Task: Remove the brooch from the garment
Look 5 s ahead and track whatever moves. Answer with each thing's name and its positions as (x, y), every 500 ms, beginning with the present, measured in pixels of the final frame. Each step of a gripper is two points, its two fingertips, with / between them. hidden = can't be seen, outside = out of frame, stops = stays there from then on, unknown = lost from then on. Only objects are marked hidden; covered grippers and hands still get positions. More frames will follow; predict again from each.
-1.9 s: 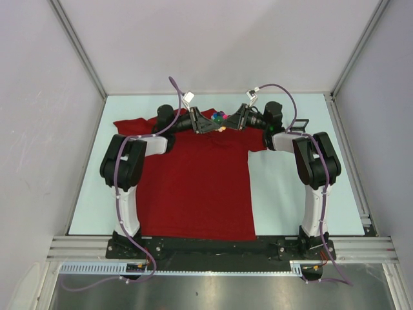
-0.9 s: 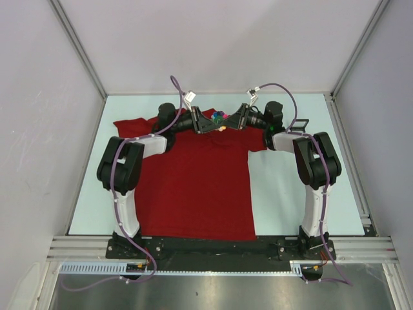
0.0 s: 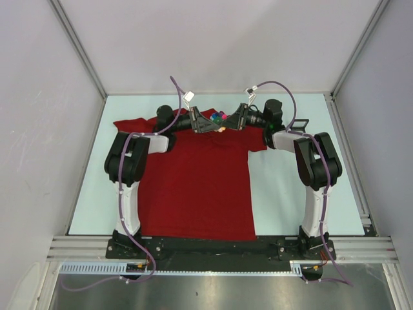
multicoloured flower brooch: (219, 121) (218, 121) (218, 121) (218, 121) (218, 121) (218, 124) (218, 127) (216, 129) stops
robot's left gripper: (220, 127)/(220, 127) (219, 126)/(220, 126) (219, 126)/(219, 126) (219, 126)/(219, 126) (219, 127)/(219, 126) (219, 129)/(219, 129) (219, 133)/(219, 133) (217, 134)/(217, 134) (216, 135)/(217, 135) (216, 133)/(218, 133) (200, 126)/(201, 126)
robot's right gripper: (218, 124)/(219, 124) (218, 123)/(219, 123) (218, 123)/(218, 123) (218, 123)/(218, 123) (218, 123)/(218, 123) (218, 126)/(218, 125) (218, 129)/(218, 129) (216, 131)/(216, 130) stops

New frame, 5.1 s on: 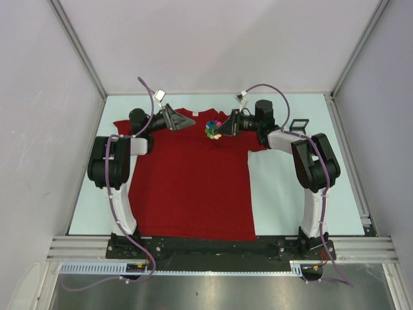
multicoloured flower brooch: (214, 130) (212, 127) (213, 126) (213, 126) (213, 127) (214, 127) (216, 128) (216, 128) (224, 123) (257, 124) hidden
robot's left gripper: (195, 123)/(195, 122) (202, 124)/(202, 123) (206, 125)/(206, 125) (207, 124)/(207, 124) (207, 126)/(207, 126) (207, 126)/(207, 126) (210, 127)/(210, 127) (210, 127)/(210, 127) (206, 127)/(208, 126) (197, 124)/(203, 125) (194, 123)/(204, 125)
robot's right gripper: (215, 131)/(215, 131) (214, 128)/(214, 128) (213, 126)/(213, 126) (214, 126)/(214, 126) (215, 128)/(216, 127) (217, 128)/(218, 128) (220, 128)/(221, 128) (222, 127)/(222, 127) (226, 123)/(226, 123) (274, 126)/(274, 126) (293, 134)/(293, 134)

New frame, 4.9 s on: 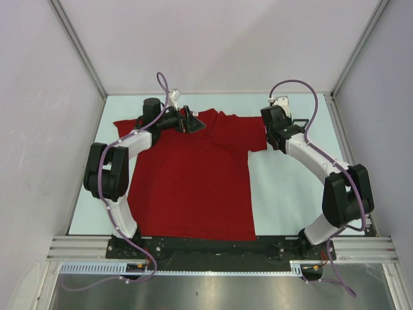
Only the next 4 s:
robot's left gripper: (194, 123)/(204, 125) (194, 123)/(204, 125) (194, 122)/(204, 124) (194, 122)/(205, 124) (194, 122)/(204, 124) (194, 122)/(204, 125) (194, 123)/(204, 125) (192, 124)/(202, 126) (184, 133)/(196, 138)
robot's right gripper: (289, 134)/(289, 134) (297, 132)/(297, 132) (300, 131)/(300, 131) (301, 130)/(301, 130) (301, 130)/(301, 130) (297, 132)/(299, 131) (290, 134)/(298, 131) (253, 127)/(265, 123) (240, 158)/(258, 155)

